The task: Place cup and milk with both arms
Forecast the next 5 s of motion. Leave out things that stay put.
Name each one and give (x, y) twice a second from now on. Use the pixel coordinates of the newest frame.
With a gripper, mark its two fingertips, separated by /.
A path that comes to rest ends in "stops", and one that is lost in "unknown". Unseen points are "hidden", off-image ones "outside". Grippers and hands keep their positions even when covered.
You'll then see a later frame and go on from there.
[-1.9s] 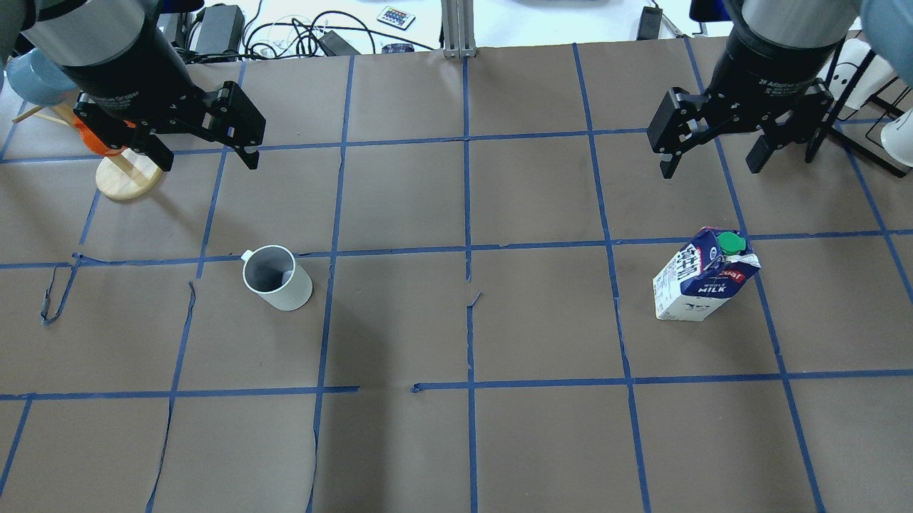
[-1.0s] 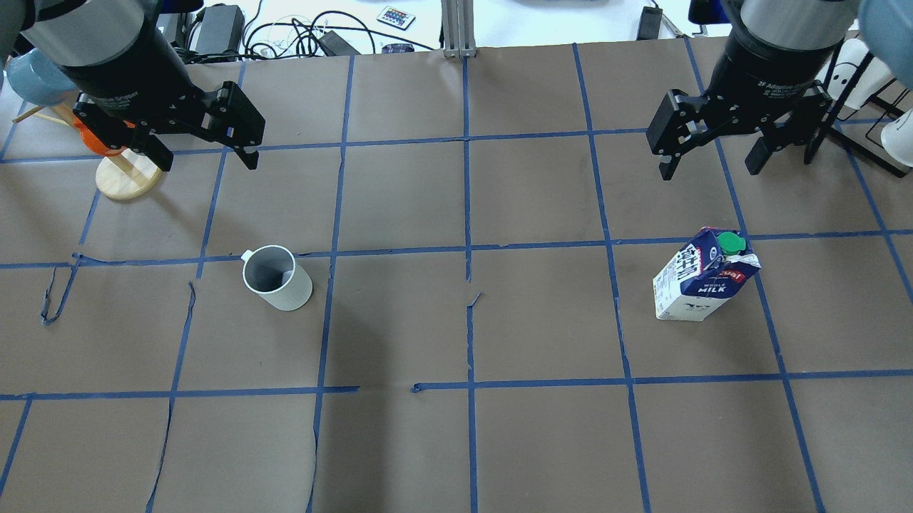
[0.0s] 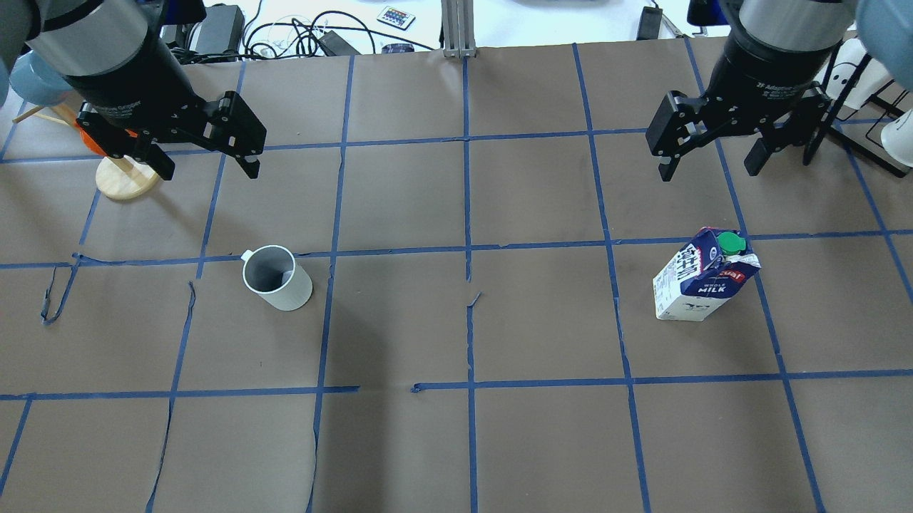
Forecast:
white mug: (277, 278) (277, 278) (277, 278) (277, 278) (277, 278) (277, 278) (278, 273) (308, 263) (359, 266) (432, 302) (467, 319)
robot's left gripper: (175, 175)/(253, 172) (175, 176)/(253, 173) (178, 180)/(255, 177) (217, 235)/(283, 238) (263, 265)/(313, 281) (278, 285)/(316, 303) (294, 285)/(299, 288) (301, 259)/(303, 260) (383, 266)/(386, 267) (470, 308)/(473, 308) (486, 318)/(494, 319)
robot's right gripper: (667, 175)/(747, 170) (669, 175)/(748, 171) (673, 177)/(753, 173) (677, 190)/(755, 187) (708, 205)/(784, 208) (705, 223)/(777, 226) (705, 242)/(773, 246) (711, 248)/(777, 251) (707, 244)/(771, 247) (713, 246)/(759, 248) (718, 246)/(744, 248)

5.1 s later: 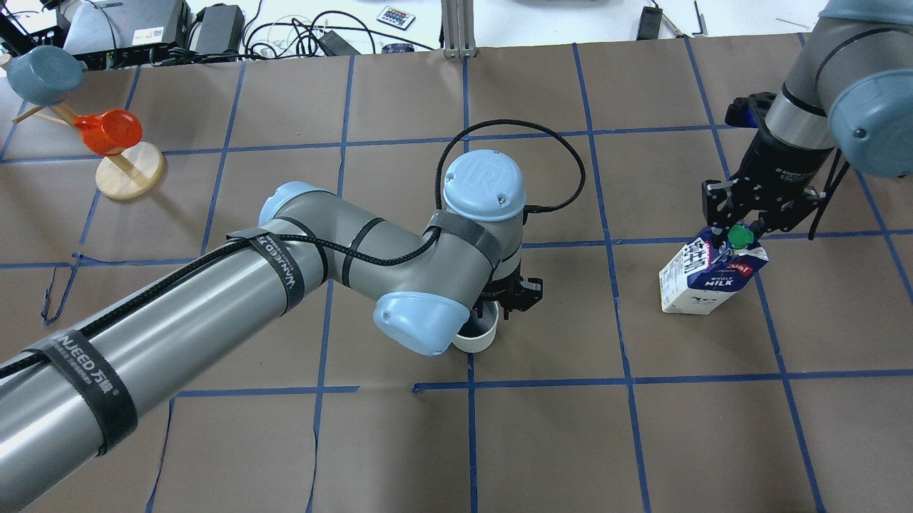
blue and white milk carton with green cap: (709, 271) (684, 251) (612, 255) (571, 266) (549, 280) (539, 287) (535, 289) (525, 288) stops
robot's left gripper: (482, 312)/(501, 313) (422, 251)/(480, 251) (281, 179)/(350, 172) (184, 152)/(257, 141) (176, 148)/(249, 139) stops
robot's right gripper: (717, 243)/(743, 245) (697, 220)/(723, 222) (620, 225)/(646, 227) (562, 242)/(588, 242) (542, 256)/(567, 254) (533, 261)/(559, 260) (528, 264)/(554, 264) (514, 263)/(557, 265) (518, 242)/(582, 242) (561, 207)/(632, 207) (603, 201)/(680, 197)

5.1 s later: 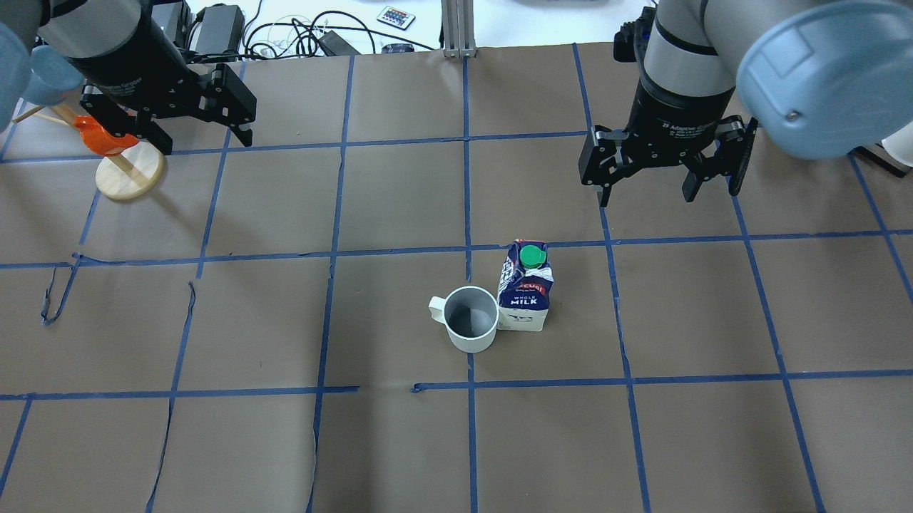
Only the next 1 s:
robot's right gripper: (608, 199)/(686, 195) (658, 187)/(736, 181) (664, 186)/(742, 181)

